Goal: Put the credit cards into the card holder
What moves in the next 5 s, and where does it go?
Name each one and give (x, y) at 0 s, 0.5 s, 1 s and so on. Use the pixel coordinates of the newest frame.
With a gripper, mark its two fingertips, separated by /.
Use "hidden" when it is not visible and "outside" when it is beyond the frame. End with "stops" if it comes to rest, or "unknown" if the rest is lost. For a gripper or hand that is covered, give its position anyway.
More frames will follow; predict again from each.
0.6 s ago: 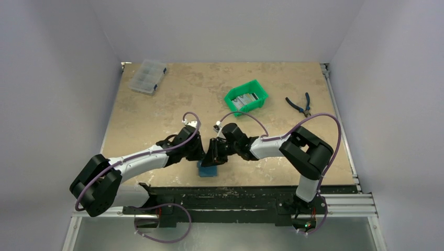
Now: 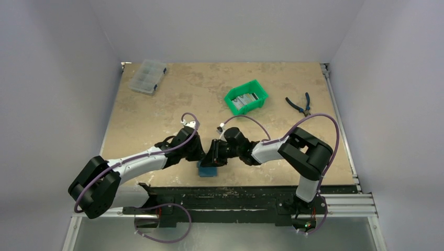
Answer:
robot's right gripper: (201, 164)/(203, 164) (203, 162)/(203, 162) (205, 161)/(205, 161) (207, 161)/(207, 161) (207, 161)/(207, 161) (208, 163)/(208, 163) (209, 164)/(209, 164) (208, 165)/(208, 165) (208, 165)/(208, 165) (210, 166)/(210, 166) (204, 161)/(210, 160)

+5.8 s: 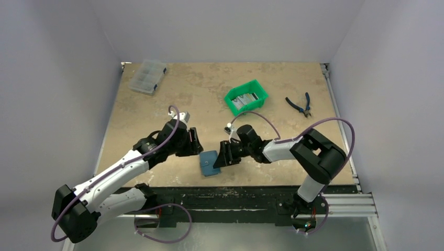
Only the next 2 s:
blue card holder: (210, 163) (202, 162) (205, 162) (264, 167) (279, 171)
robot's left gripper: (193, 150)/(202, 149) (189, 141)/(200, 140) (198, 164)/(206, 163) (258, 167)/(261, 167) (261, 164)/(271, 165)
robot's right gripper: (213, 167)/(219, 166) (206, 167)/(212, 167) (241, 131)/(251, 130) (258, 115)/(272, 113) (282, 102)/(300, 103)

